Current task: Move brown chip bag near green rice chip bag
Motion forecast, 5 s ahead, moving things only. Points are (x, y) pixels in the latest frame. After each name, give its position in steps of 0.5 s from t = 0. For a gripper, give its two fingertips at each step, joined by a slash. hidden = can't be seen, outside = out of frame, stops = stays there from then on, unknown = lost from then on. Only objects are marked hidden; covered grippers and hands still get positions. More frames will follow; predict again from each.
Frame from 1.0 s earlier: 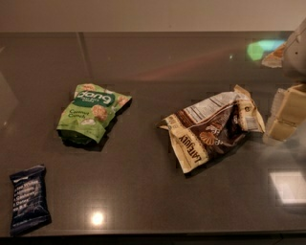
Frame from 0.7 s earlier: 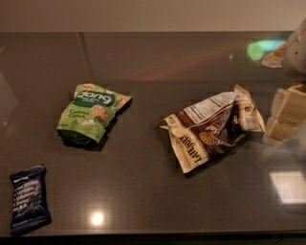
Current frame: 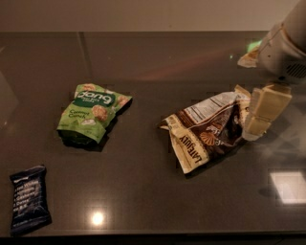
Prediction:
brown chip bag: (211, 128) (211, 128) (211, 128) (211, 128) (211, 128) (211, 128) (210, 125) (207, 121) (197, 115) (182, 107) (170, 100)
robot gripper: (249, 138)/(239, 64) (234, 136)/(219, 67) (228, 141)/(207, 76) (227, 148)/(203, 88) (225, 151)/(200, 94) (223, 149)/(200, 99) (219, 139)/(202, 104) (214, 126)/(206, 108) (202, 116)/(197, 104) (187, 108)/(182, 96) (176, 101)/(171, 89)

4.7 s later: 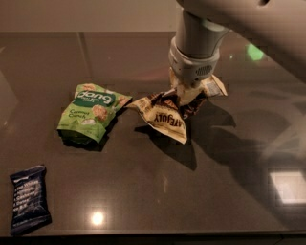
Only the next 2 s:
brown chip bag: (177, 105) (167, 98) (156, 91) (151, 100) (150, 115)
robot gripper: (182, 105)/(176, 93) (173, 99)/(168, 86) (163, 92)/(159, 80) (161, 100)/(152, 79) (166, 114)/(142, 68)

